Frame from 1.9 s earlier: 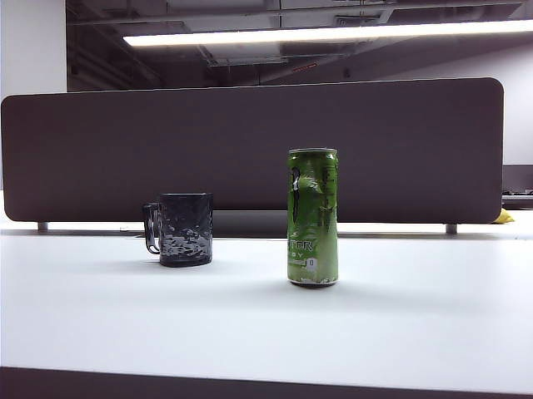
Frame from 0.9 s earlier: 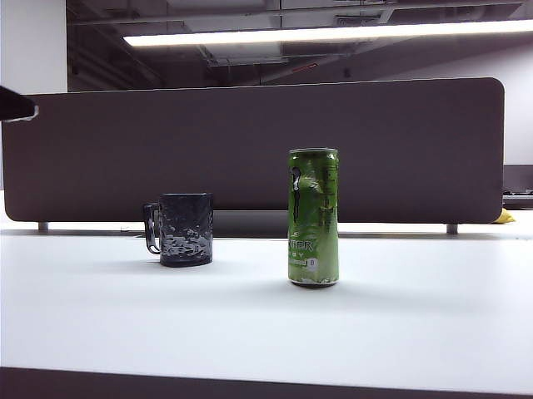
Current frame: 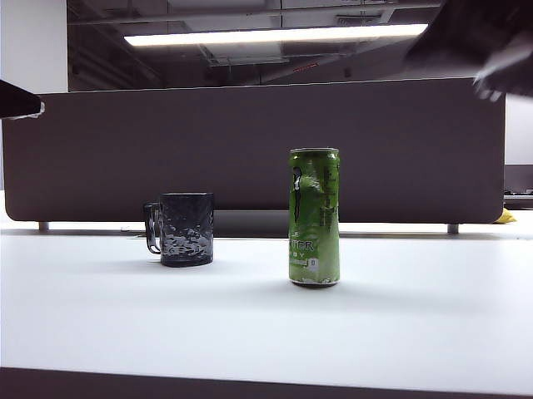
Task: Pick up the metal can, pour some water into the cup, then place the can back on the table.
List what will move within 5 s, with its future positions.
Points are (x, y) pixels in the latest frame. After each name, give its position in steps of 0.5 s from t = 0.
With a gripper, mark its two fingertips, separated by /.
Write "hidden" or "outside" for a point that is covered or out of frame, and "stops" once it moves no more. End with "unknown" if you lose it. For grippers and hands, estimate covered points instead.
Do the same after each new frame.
robot's right gripper: (400, 48)/(470, 77) (286, 157)/(349, 172) (260, 178)/(321, 191) (275, 189)/(335, 201) (269, 175)/(329, 189) (270, 186)/(330, 198) (271, 186)/(330, 198) (276, 187)/(324, 197) (285, 189)/(317, 195) stops

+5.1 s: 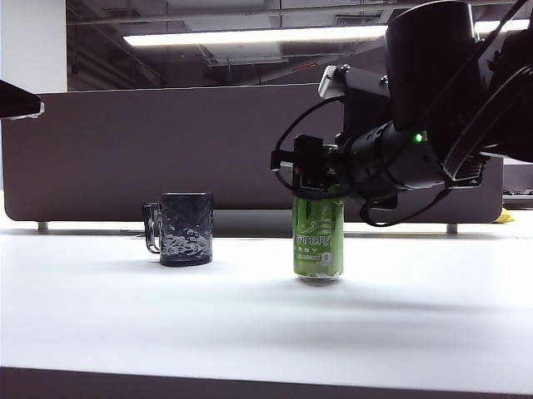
green Monster energy can: (318, 213) (317, 207) (314, 182) (299, 151) (273, 156) (255, 150) (253, 150) (251, 150) (243, 155) (239, 169) (236, 163)
robot's left gripper: (41, 103)/(41, 103) (41, 103)/(41, 103) (41, 103)/(41, 103) (40, 104)/(40, 104) (21, 111)/(21, 111) (13, 114)/(13, 114) (13, 114)/(13, 114) (9, 115)/(9, 115) (4, 116)/(4, 116) stops
robot's right gripper: (285, 183)/(318, 189) (284, 179)/(318, 185) (282, 156)/(314, 161) (268, 128)/(298, 131) (242, 133)/(271, 135) (224, 129)/(251, 130) (224, 129)/(250, 129) (221, 130)/(246, 127) (213, 138)/(238, 135) (208, 149)/(232, 145) (202, 149)/(226, 144)

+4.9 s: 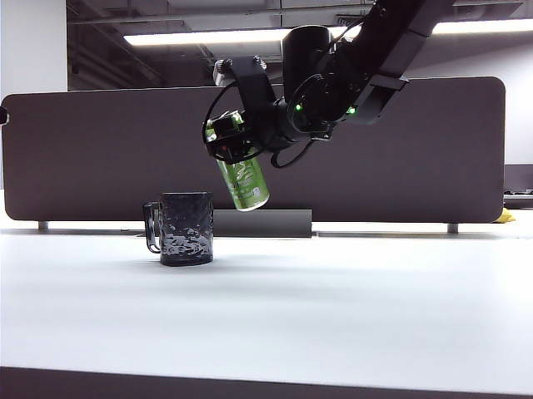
green Monster energy can: (236, 161) (235, 171) (220, 174) (227, 175) (230, 177) (231, 176) (232, 177) (229, 178) (234, 177) stops
robot's right gripper: (204, 146)/(227, 141) (201, 158)/(224, 151) (187, 162)/(209, 152) (192, 165)/(214, 153) (195, 169)/(216, 156) (195, 170)/(215, 155) (198, 171)/(218, 155) (193, 175)/(211, 157) (198, 177)/(216, 157) (202, 177)/(219, 157) (201, 181)/(216, 159)

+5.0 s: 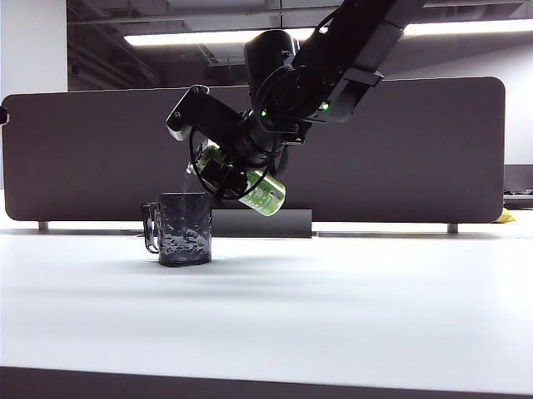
green Monster energy can: (237, 178) (236, 177) (238, 177) (239, 177) (240, 177) (241, 177) (241, 177) (239, 176) (239, 176) (242, 165) (253, 142)
robot's right gripper: (201, 181)/(216, 159) (203, 182)/(217, 159) (203, 182)/(217, 158) (202, 182)/(215, 158) (204, 182)/(217, 158) (205, 182)/(217, 158) (205, 182)/(216, 157) (203, 182)/(215, 157) (204, 181)/(218, 157) (204, 173)/(221, 152) (215, 138)/(237, 122)

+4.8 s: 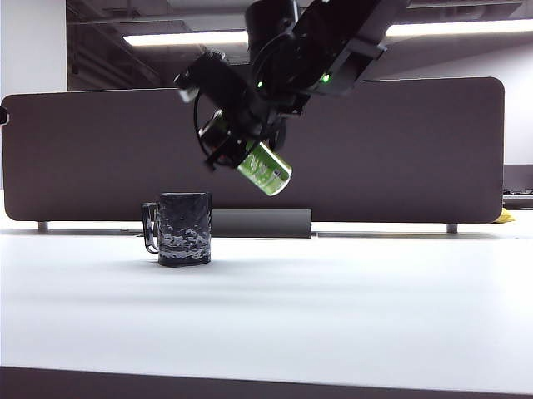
green Monster energy can: (246, 152) (262, 129) (276, 107) (283, 99) (290, 97) (309, 106) (320, 128) (327, 154) (338, 177) (347, 189) (351, 201)
robot's right gripper: (210, 151)/(229, 133) (222, 120)/(245, 109) (243, 89)/(268, 85) (258, 71)/(281, 78) (264, 71)/(286, 81) (280, 74)/(300, 84) (296, 107)/(315, 118) (305, 126)/(324, 138) (314, 149)/(334, 161) (319, 161)/(340, 170) (324, 166)/(345, 175)

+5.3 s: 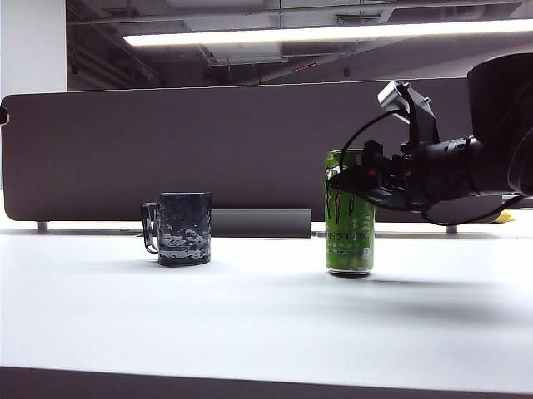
robot's left gripper: (4, 116)/(4, 116) (4, 116)/(4, 116) (4, 116)/(4, 116) (4, 116)/(4, 116) outside stops
robot's right gripper: (324, 180)/(344, 188) (322, 176)/(345, 185) (321, 176)/(345, 184) (314, 169)/(350, 181) (336, 55)/(373, 82) outside outside outside outside outside outside

